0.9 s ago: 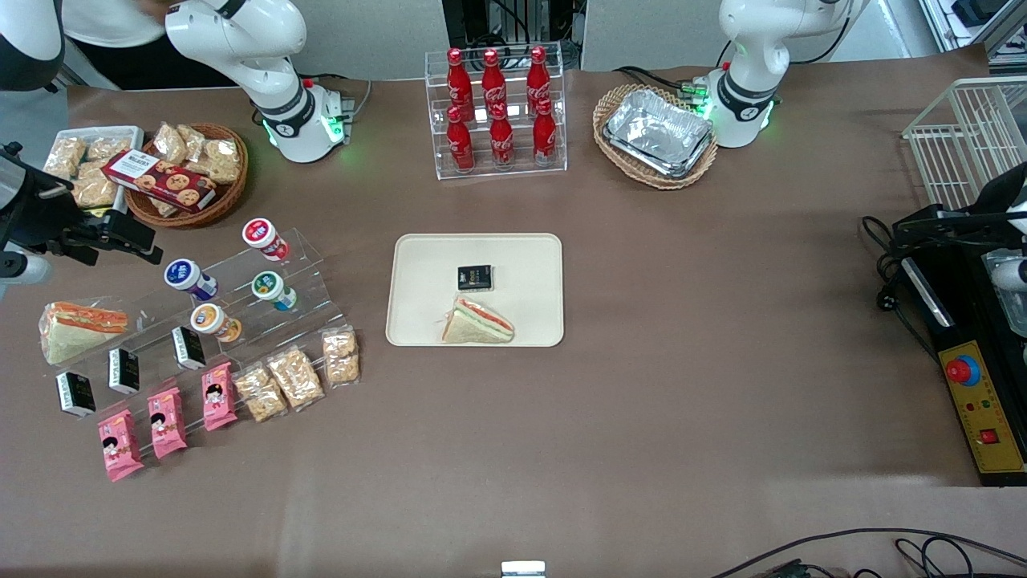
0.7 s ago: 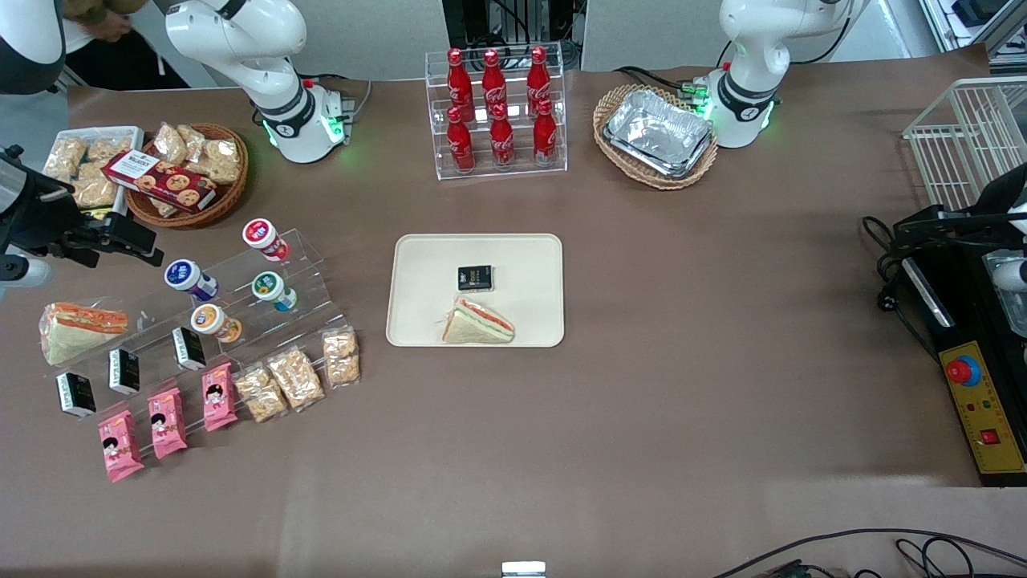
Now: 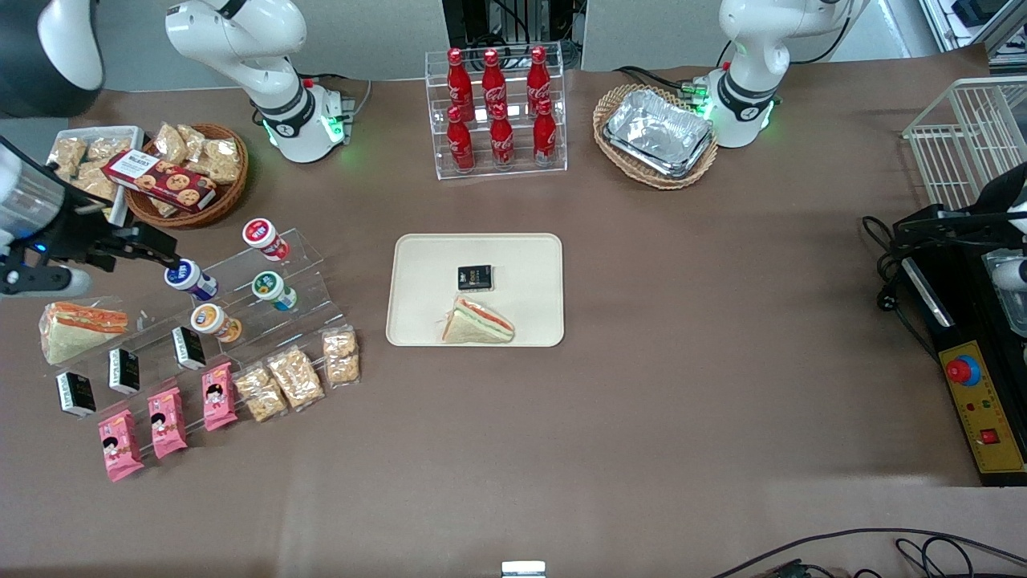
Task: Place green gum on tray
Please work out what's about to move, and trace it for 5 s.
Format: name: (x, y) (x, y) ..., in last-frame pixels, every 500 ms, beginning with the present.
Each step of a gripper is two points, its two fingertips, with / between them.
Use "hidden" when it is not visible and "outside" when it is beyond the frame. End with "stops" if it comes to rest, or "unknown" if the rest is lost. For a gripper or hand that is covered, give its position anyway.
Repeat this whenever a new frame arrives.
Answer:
green gum bottle: (274, 291) (274, 291) (274, 291) (274, 291) (273, 291) (270, 291) (266, 291) (268, 274) (275, 244) (321, 222) (387, 243)
gripper: (117, 266)/(176, 265) (175, 290)/(228, 286) (221, 290)/(269, 283) (234, 294)/(280, 284) (245, 291)/(289, 281) (253, 290)/(289, 282) (256, 293)/(283, 287) (213, 272)/(246, 265) (204, 235)/(241, 226) (304, 206)/(339, 207) (378, 237)/(406, 242)

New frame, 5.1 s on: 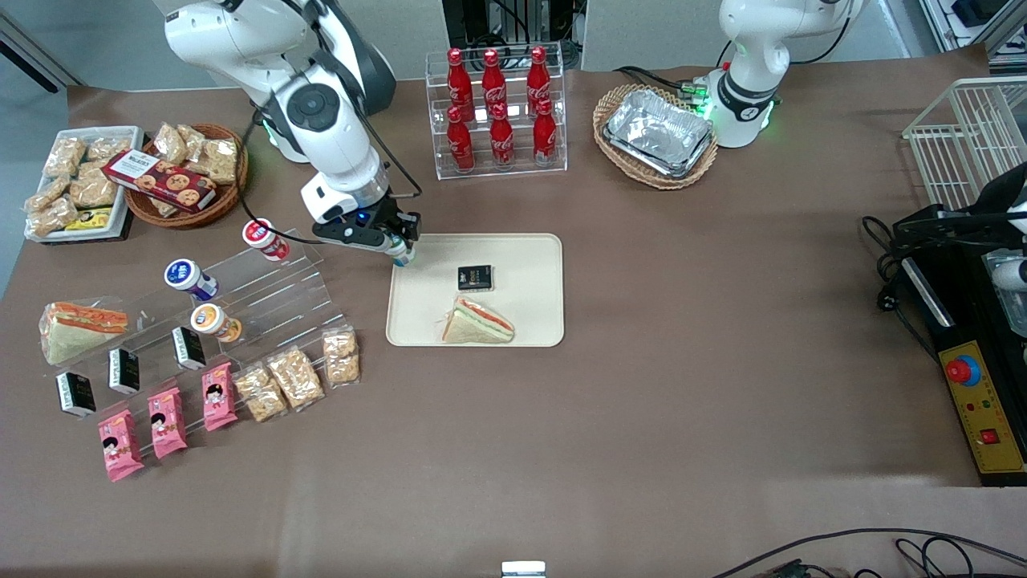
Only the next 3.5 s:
gripper: (385, 241)/(411, 246) (393, 250)/(417, 254) (400, 252)/(423, 256) (393, 249)/(429, 255) (394, 252)/(432, 257) (377, 230)/(425, 238) (303, 218)/(360, 219) (158, 260)/(217, 256)

